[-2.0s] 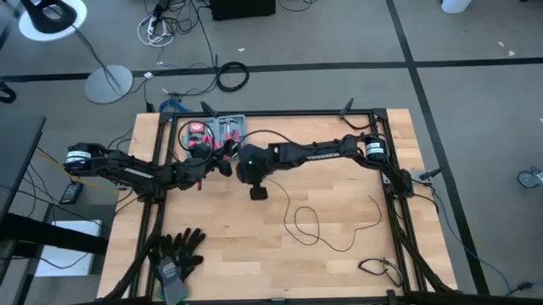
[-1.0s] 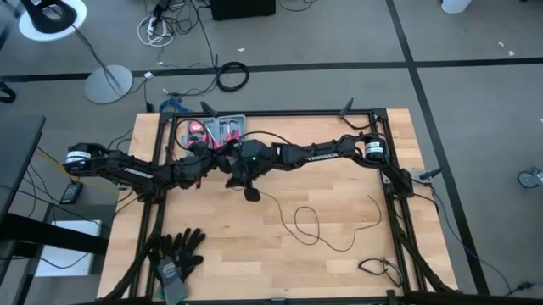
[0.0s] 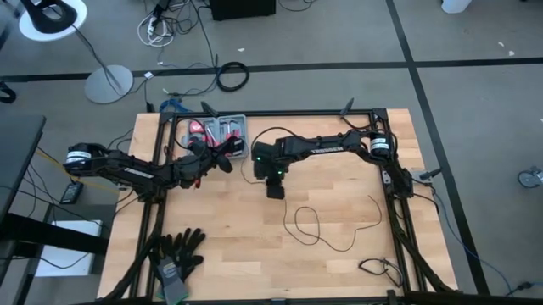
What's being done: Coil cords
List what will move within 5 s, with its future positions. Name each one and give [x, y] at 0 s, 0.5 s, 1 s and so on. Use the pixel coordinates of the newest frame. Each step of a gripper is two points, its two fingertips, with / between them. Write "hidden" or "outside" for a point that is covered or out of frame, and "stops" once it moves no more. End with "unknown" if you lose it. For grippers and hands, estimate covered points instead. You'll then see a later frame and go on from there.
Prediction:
robot's right gripper: [269, 189]/[269, 186] [293, 171]/[293, 171] [282, 162]/[282, 161] [258, 159]/[258, 157] [253, 158]/[256, 152] [249, 157]/[252, 150] [249, 157]/[250, 155] [241, 162]/[241, 162] [232, 174]/[232, 174] [252, 183]/[252, 182] [278, 178]/[278, 177]

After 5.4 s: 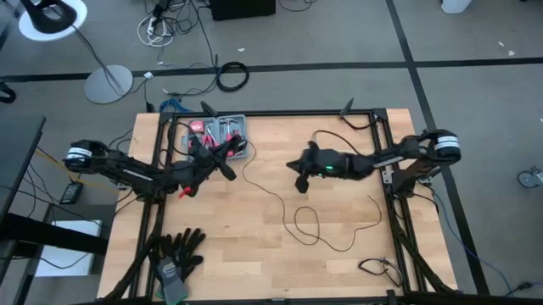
robot's right gripper: [286, 164]/[286, 164] [265, 154]/[265, 153] [259, 156]/[260, 153] [258, 160]/[260, 154] [255, 159]/[256, 157] [251, 164]/[251, 163] [258, 165]/[258, 165] [268, 158]/[269, 156] [256, 162]/[258, 155] stops

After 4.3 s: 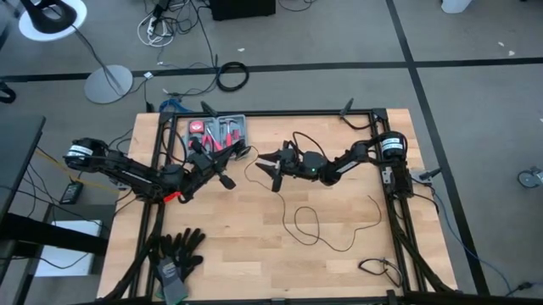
black wire spool: [242, 152] [242, 152] [238, 148] [236, 144] [238, 145] [241, 153] [244, 160] [246, 164] stops
robot's left gripper: [233, 146]/[233, 146] [233, 146]/[233, 146] [233, 146]/[233, 146] [226, 139]/[226, 139] [231, 142]/[231, 142] [236, 149]/[236, 149] [242, 158]/[242, 158] stops
robot's right gripper: [256, 163]/[258, 156] [255, 159]/[257, 155] [256, 158]/[256, 158] [237, 165]/[237, 165] [234, 165]/[234, 165] [233, 168]/[233, 168] [243, 166]/[243, 166] [249, 165]/[249, 165] [255, 166]/[255, 163] [266, 170]/[266, 168] [279, 171]/[279, 170]

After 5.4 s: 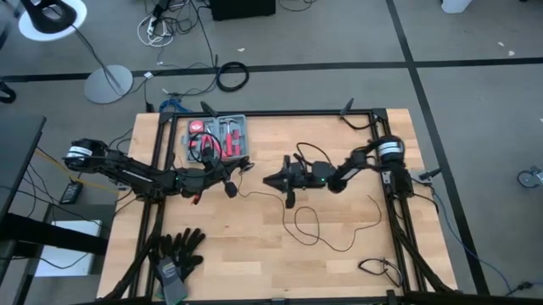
black wire spool: [246, 165] [245, 161] [245, 161] [245, 161] [245, 161] [247, 159] [244, 160] [242, 160] [241, 155] stops
robot's left gripper: [241, 161]/[241, 161] [240, 157]/[240, 157] [240, 157]/[240, 157] [240, 157]/[240, 157] [240, 157]/[240, 157] [242, 155]/[242, 155] [241, 152]/[241, 152] [241, 151]/[241, 151] [237, 146]/[237, 146] [233, 143]/[233, 143] [232, 142]/[232, 142]
robot's right gripper: [263, 181]/[262, 179] [245, 186]/[245, 180] [240, 193]/[239, 187] [240, 189]/[240, 189] [248, 171]/[248, 171] [268, 159]/[268, 159] [248, 172]/[248, 172] [255, 164]/[255, 164] [245, 175]/[246, 174] [244, 185]/[245, 179] [277, 176]/[278, 171]

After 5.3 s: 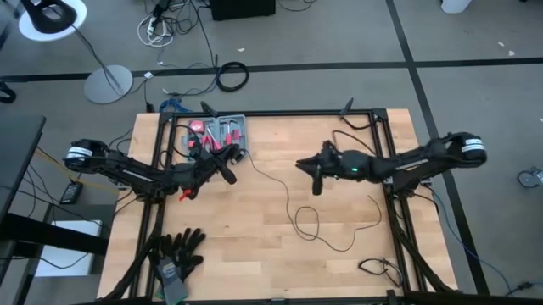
black wire spool: [237, 154] [237, 155] [238, 156] [238, 157] [238, 157] [239, 160] [241, 162] [241, 164] [242, 165] [243, 168] [246, 171]
robot's left gripper: [233, 145]/[233, 145] [234, 145]/[234, 145] [236, 148]/[236, 148] [237, 149]/[237, 149] [236, 148]/[236, 148] [239, 150]/[239, 150] [239, 151]/[239, 151] [241, 154]/[241, 154] [241, 154]/[242, 154] [241, 154]/[243, 157] [233, 152]/[236, 157]
robot's right gripper: [296, 165]/[296, 162] [266, 156]/[267, 152] [250, 159]/[250, 153] [253, 152]/[254, 145] [250, 161]/[250, 155] [250, 163]/[250, 157] [251, 165]/[251, 160] [251, 167]/[251, 165] [250, 168]/[250, 168] stops

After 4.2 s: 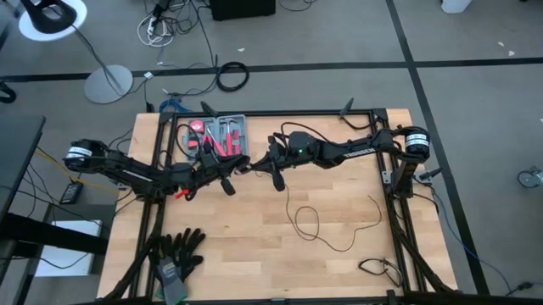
black wire spool: [242, 166] [244, 169] [247, 173] [249, 175] [251, 176] [253, 177] [253, 177] [252, 168] [243, 155] [242, 151] [241, 150]
robot's left gripper: [242, 155]/[242, 156] [240, 152]/[243, 157] [233, 158]/[235, 164] [237, 164]/[239, 169] [243, 169]/[244, 173] [248, 172]/[248, 175] [248, 175]/[248, 175] [247, 166]/[247, 166] [237, 154]/[237, 154] [235, 150]/[235, 150] [234, 150]/[234, 150]
robot's right gripper: [251, 169]/[251, 169] [252, 170]/[252, 170] [254, 175]/[254, 175] [258, 179]/[258, 179] [260, 180]/[260, 180] [261, 181]/[261, 181] [261, 180]/[261, 180] [272, 171]/[272, 168] [297, 168]/[298, 166] [270, 171]/[270, 170] [260, 174]/[262, 170]

